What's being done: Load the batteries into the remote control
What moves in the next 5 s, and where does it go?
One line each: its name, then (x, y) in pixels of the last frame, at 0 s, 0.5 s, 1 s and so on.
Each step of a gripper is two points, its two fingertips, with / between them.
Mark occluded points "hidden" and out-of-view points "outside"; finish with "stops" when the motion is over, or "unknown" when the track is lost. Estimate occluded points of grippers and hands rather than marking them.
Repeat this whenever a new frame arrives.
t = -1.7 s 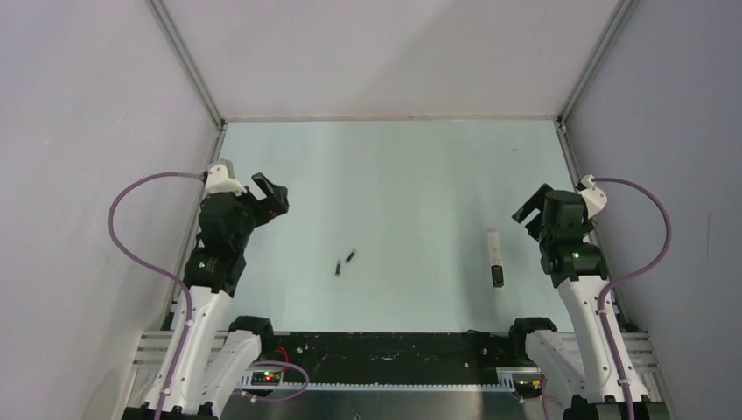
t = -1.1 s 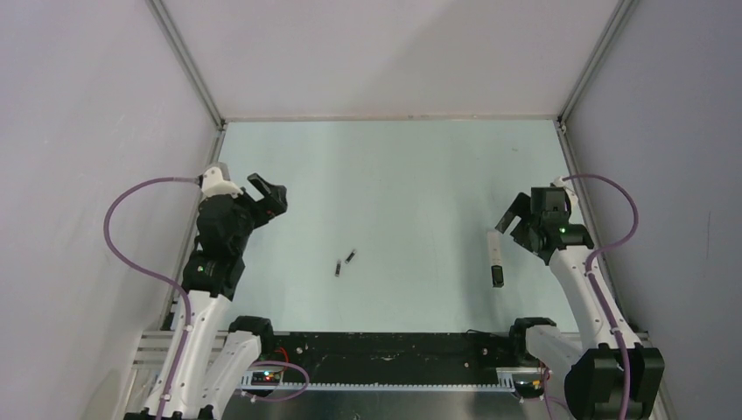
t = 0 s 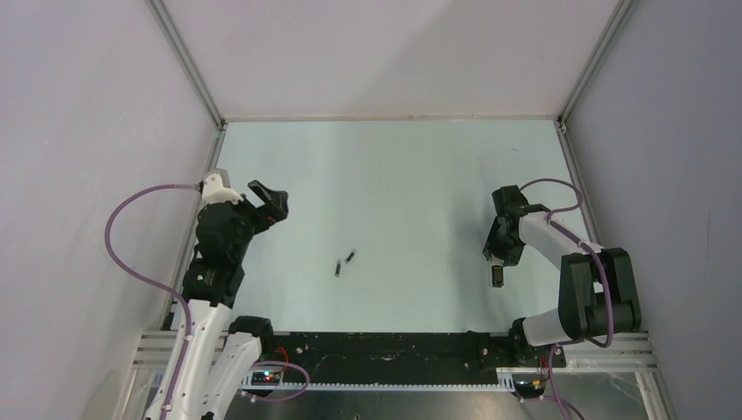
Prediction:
white remote control: (495, 259) (448, 249) (401, 240) (377, 238) (377, 240) (378, 239) (379, 229) (376, 204) (371, 193) (365, 190) (362, 188)
white battery cover: hidden hidden (377, 236) (376, 238) (376, 240) (377, 239) (378, 229) (376, 204) (371, 193) (365, 190) (362, 188)
robot's left gripper: (255, 205)/(284, 192) (276, 205)/(304, 200) (325, 200)/(345, 209) (354, 204)/(363, 214) (368, 210)/(373, 215) (370, 211)/(372, 213) (366, 202)/(370, 203) (354, 178)/(356, 174) (346, 179)/(346, 171) (337, 177)/(336, 169) (333, 178)/(333, 169)
robot's right gripper: (490, 258)/(503, 263) (462, 244)/(470, 248) (389, 228)/(392, 229) (377, 238)/(377, 238) (374, 242)/(374, 242) (375, 243)/(375, 243) (375, 228)/(378, 229) (376, 197)/(390, 205) (379, 175)/(391, 189) (383, 173)/(395, 187) (377, 180)/(385, 188)

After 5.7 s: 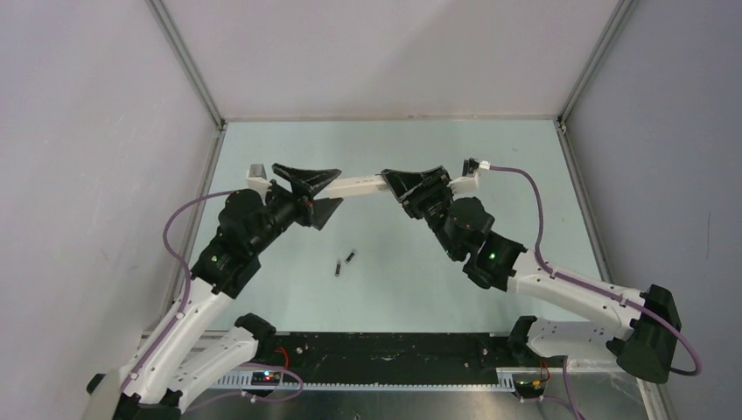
white remote control: (357, 186) (380, 194) (396, 210) (385, 237) (381, 244) (377, 223) (358, 198) (340, 179) (337, 176) (342, 179) (359, 191)
white battery cover: (357, 186) (380, 194) (396, 210) (385, 237) (381, 244) (378, 223) (359, 198) (343, 179) (340, 176) (344, 179) (361, 189)
robot's left gripper: (341, 196)/(339, 171) (356, 215)/(363, 193) (359, 197)/(369, 207) (389, 223)/(397, 237) (394, 236)/(395, 241) (388, 221)/(391, 226) (366, 192)/(372, 196) (343, 174)/(350, 173) (342, 177)/(348, 174) (335, 178)/(349, 174) (337, 195)/(357, 223)
robot's right gripper: (385, 171)/(390, 177) (406, 166)/(411, 172) (409, 185)/(414, 185) (394, 205)/(393, 200) (388, 210)/(386, 204) (387, 208)/(389, 192) (385, 214)/(393, 198) (355, 214)/(362, 203) (346, 215)/(346, 209) (347, 212)/(347, 211) (379, 221)/(381, 212)

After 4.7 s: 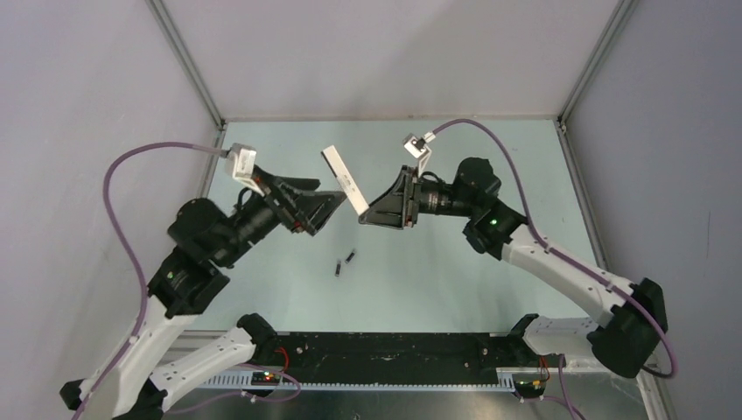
white remote control: (345, 182) (368, 197) (383, 219) (380, 238) (373, 234) (368, 226) (368, 226) (368, 230) (368, 228) (368, 225) (361, 211)
white battery cover: (347, 181) (370, 195) (384, 216) (381, 235) (374, 232) (370, 224) (369, 225) (369, 228) (369, 227) (369, 222) (362, 210)
robot's left gripper: (322, 180)/(346, 191) (353, 204)/(366, 234) (361, 211)/(369, 241) (365, 219)/(366, 255) (366, 216)/(370, 249) (364, 213)/(370, 235) (366, 215)/(369, 238) (368, 224)/(368, 240) (368, 225)/(369, 238) (368, 222)/(369, 233) (358, 206)/(360, 219)
robot's right gripper: (359, 217)/(360, 213) (389, 225)/(391, 215) (407, 237)/(408, 226) (405, 256)/(404, 244) (395, 254)/(394, 242) (390, 246)/(390, 234) (389, 247)/(389, 236) (389, 251)/(388, 240) (388, 250)/(387, 239) (386, 256)/(388, 223) (390, 228)/(399, 204)

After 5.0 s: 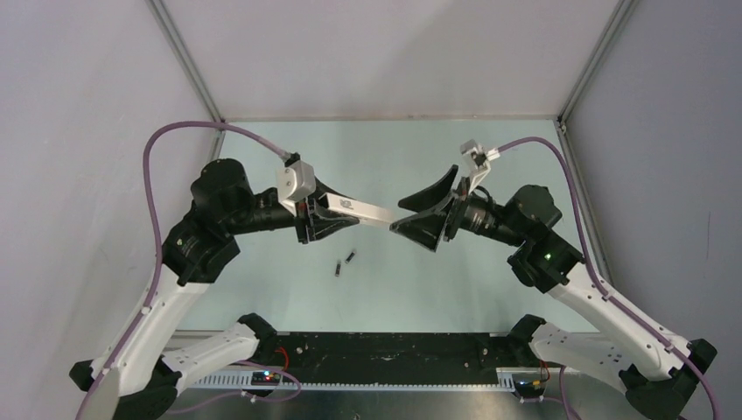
white remote control: (361, 210) (365, 202) (374, 185) (374, 180) (370, 187) (368, 187) (368, 185) (370, 185) (370, 186) (366, 185) (353, 180)
white battery cover: (362, 209) (367, 199) (376, 183) (375, 178) (371, 185) (369, 186) (370, 183) (371, 184) (371, 185) (367, 184) (355, 178)
robot's left gripper: (357, 205)/(360, 218) (367, 193)/(368, 207) (373, 179)/(372, 191) (370, 168)/(370, 181) (366, 180)/(365, 195) (366, 178)/(365, 194) (367, 173)/(366, 187) (366, 173)/(364, 187) (363, 174)/(362, 187) (356, 168)/(356, 181) (351, 169)/(351, 182)
robot's right gripper: (391, 222)/(399, 201) (390, 179)/(395, 184) (397, 184)/(392, 191) (398, 178)/(382, 183) (389, 183)/(372, 189) (384, 188)/(375, 191) (385, 185)/(377, 188) (386, 185)/(379, 189) (387, 187)/(380, 191) (389, 187)/(380, 192) (385, 192)/(380, 198)

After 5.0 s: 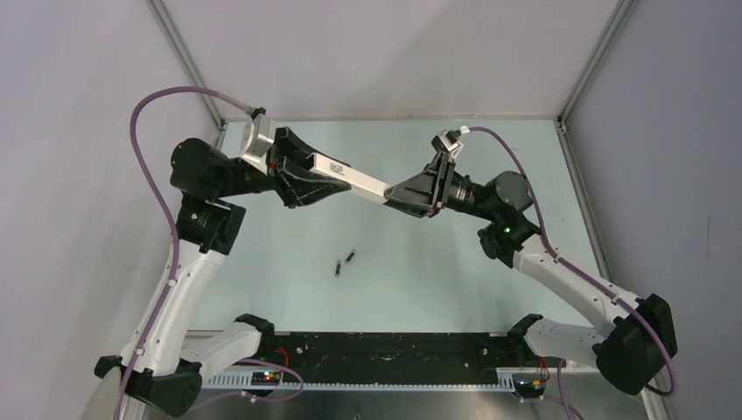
white remote control: (352, 180) (351, 186) (351, 187) (353, 189) (355, 197) (355, 202) (355, 204) (357, 212) (358, 229) (358, 238) (358, 239)
white battery cover: (354, 178) (356, 183) (365, 172) (369, 169) (398, 181) (424, 224) (421, 235) stops
robot's left gripper: (351, 169)/(351, 182) (354, 176)/(355, 188) (355, 175)/(355, 188) (357, 179)/(358, 190) (358, 186)/(359, 196) (356, 191)/(358, 201) (356, 194)/(357, 204) (358, 200)/(359, 209) (363, 223)/(362, 232) (364, 233)/(361, 242) (364, 234)/(362, 243)
robot's right gripper: (384, 193)/(380, 198) (384, 200)/(384, 202) (393, 197)/(393, 197) (401, 180)/(401, 180) (421, 199)/(421, 199) (432, 228)/(432, 228) (442, 241)/(457, 257) (418, 223)/(434, 218) (379, 250)/(385, 219) (369, 265)/(371, 234) (362, 263)/(364, 246)

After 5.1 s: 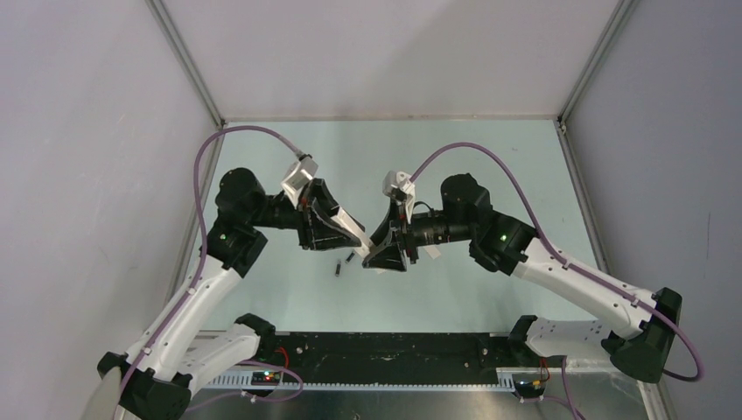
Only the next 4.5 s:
white remote control: (358, 239) (357, 228) (351, 210) (347, 204) (347, 207) (345, 207) (334, 205) (316, 204) (305, 216) (289, 223)
robot's left gripper: (365, 231)/(362, 240) (363, 209)/(363, 231) (342, 187)/(355, 189) (343, 201)/(354, 196) (345, 201)/(356, 197) (348, 199)/(353, 197) (328, 190)/(333, 190) (317, 192)/(322, 193) (308, 205)/(314, 205) (289, 211)/(295, 212)
robot's right gripper: (362, 263)/(363, 248) (360, 253)/(362, 244) (350, 230)/(356, 222) (352, 223)/(360, 216) (349, 227)/(357, 220) (341, 230)/(365, 213) (379, 206)/(401, 202) (367, 246)/(380, 249) (353, 246)/(365, 252) (355, 249)/(367, 253)

